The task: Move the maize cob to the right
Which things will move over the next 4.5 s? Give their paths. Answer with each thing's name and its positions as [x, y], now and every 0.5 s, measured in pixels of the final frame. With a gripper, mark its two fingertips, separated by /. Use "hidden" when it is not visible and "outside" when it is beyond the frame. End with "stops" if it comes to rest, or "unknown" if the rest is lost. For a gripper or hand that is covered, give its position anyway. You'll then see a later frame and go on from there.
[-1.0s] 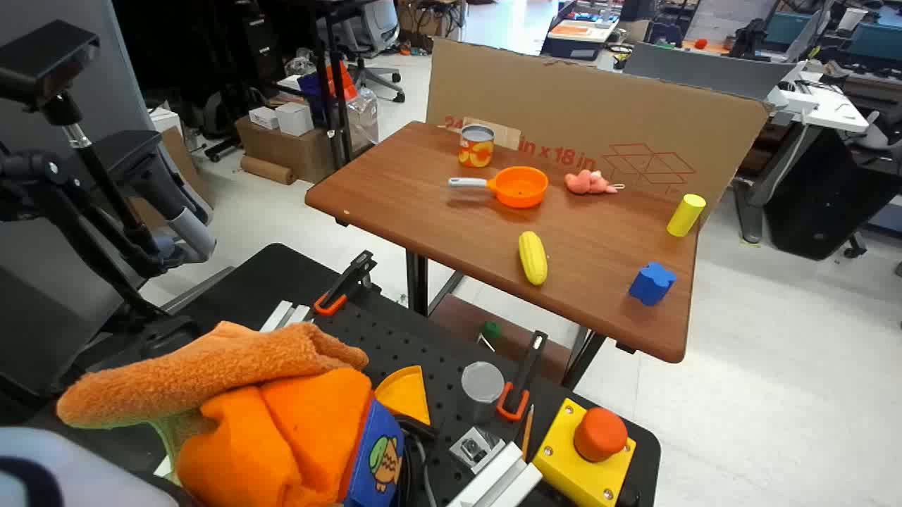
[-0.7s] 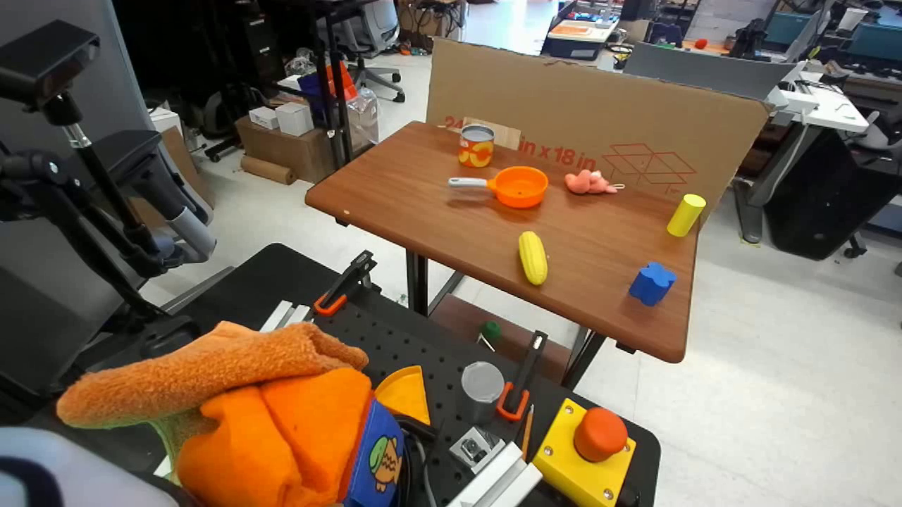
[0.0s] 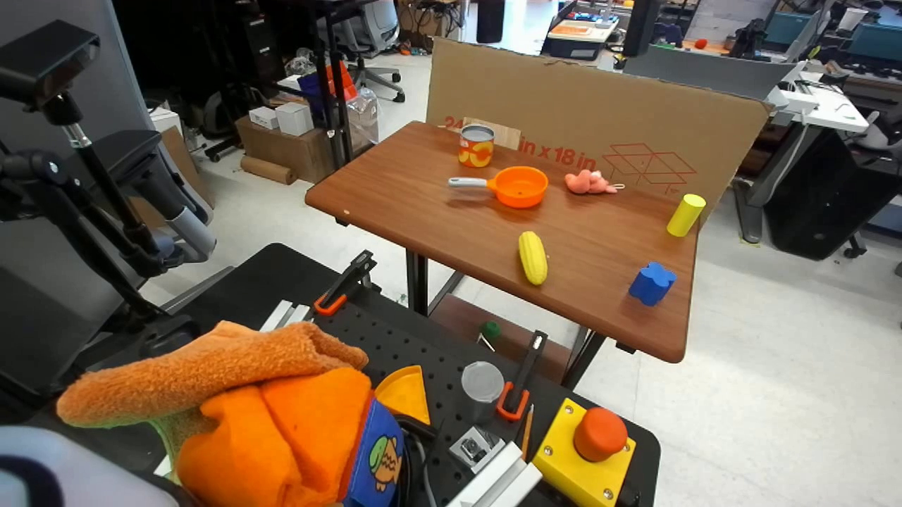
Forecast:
yellow maize cob: [533, 258] [533, 258] [533, 258] [533, 258] [533, 258] [529, 256] [518, 252] [466, 218] [395, 184] [404, 187]
gripper: [637, 55]/[502, 45] [634, 146]/[538, 142] [599, 200]/[529, 195] [568, 238]/[508, 233] [563, 247]/[505, 242] [544, 252]/[511, 247] [527, 254]/[504, 249] [479, 214]/[458, 208] [408, 181]/[389, 176] [416, 184]/[398, 179]

